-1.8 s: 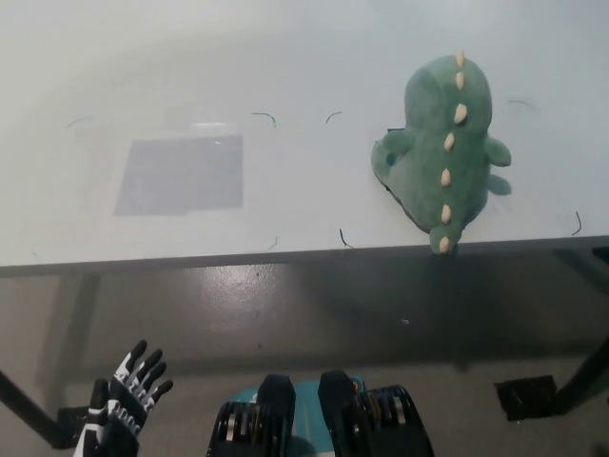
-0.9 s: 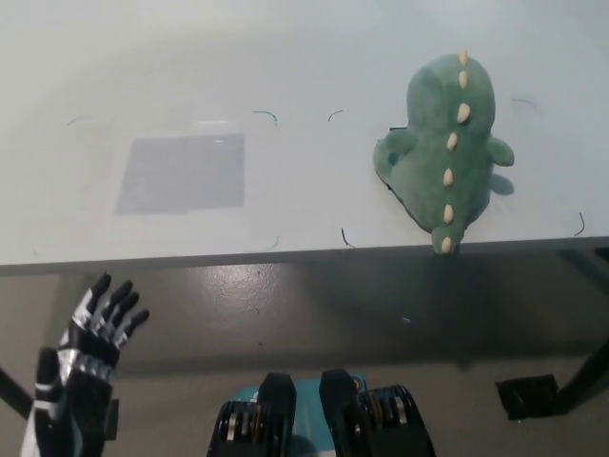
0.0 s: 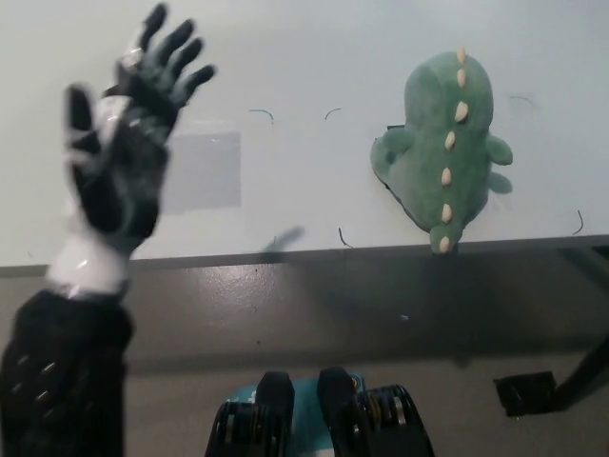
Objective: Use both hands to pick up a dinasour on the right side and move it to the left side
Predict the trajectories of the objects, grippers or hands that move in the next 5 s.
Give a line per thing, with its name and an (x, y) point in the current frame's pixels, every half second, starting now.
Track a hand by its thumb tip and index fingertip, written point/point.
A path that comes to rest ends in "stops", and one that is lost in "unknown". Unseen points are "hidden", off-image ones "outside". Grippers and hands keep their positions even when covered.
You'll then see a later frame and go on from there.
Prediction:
left robot hand: (76, 89)/(162, 7) outside outside outside (349, 20)/(365, 41) (346, 61)/(363, 89) (356, 93)/(367, 121) (362, 106)/(371, 132) (365, 105)/(373, 131) (368, 103)/(376, 130) (372, 99)/(380, 128)
right robot hand: outside outside outside outside (577, 114)/(607, 75) (562, 155)/(602, 109) (568, 171)/(604, 134) (572, 174)/(607, 142) (546, 169)/(579, 140) (485, 162)/(518, 132) (441, 163)/(482, 129)

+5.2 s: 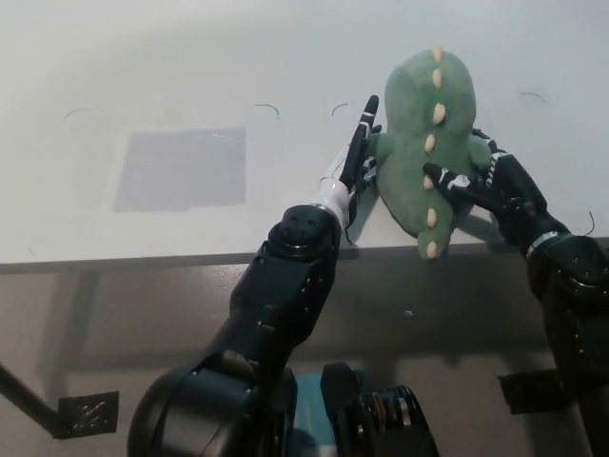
green plush dinosaur: (427, 149) (438, 144) (440, 139) (435, 133) (404, 133) (350, 135) (265, 163) (221, 186) (206, 192) (209, 189) (230, 167)
left robot hand: (374, 97)/(382, 127) (391, 94)/(397, 125) (397, 94)/(402, 124) (396, 91)/(402, 123) (365, 91)/(373, 122) (305, 91)/(316, 121) (214, 125)/(229, 147) (164, 155)/(186, 172) (147, 162)/(171, 178) (154, 155)/(177, 172) (171, 126)/(192, 149)
right robot hand: (426, 168)/(473, 130) (428, 162)/(478, 121) (428, 154)/(478, 105) (424, 145)/(473, 92) (391, 147)/(441, 95) (337, 152)/(386, 101) (251, 198)/(300, 135) (214, 238)/(258, 155) (202, 247)/(243, 161) (207, 243)/(247, 159) (223, 216)/(269, 145)

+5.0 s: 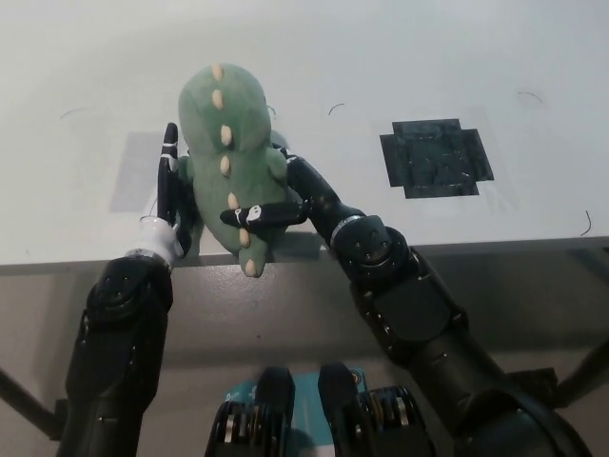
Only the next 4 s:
green plush dinosaur: (230, 167) (232, 167) (245, 165) (253, 163) stops
left robot hand: (171, 126)/(192, 149) (173, 126)/(194, 149) (163, 130)/(191, 146) (90, 144)/(130, 156) (58, 167)/(100, 170) (51, 233)/(92, 219) (78, 311)/(120, 283) (108, 375)/(150, 337) (113, 405)/(157, 359)
right robot hand: (223, 216)/(269, 145) (223, 214)/(270, 145) (242, 202)/(285, 136) (312, 184)/(345, 116) (355, 179)/(385, 111) (437, 221)/(468, 133) (516, 312)/(551, 211) (557, 371)/(590, 268) outside

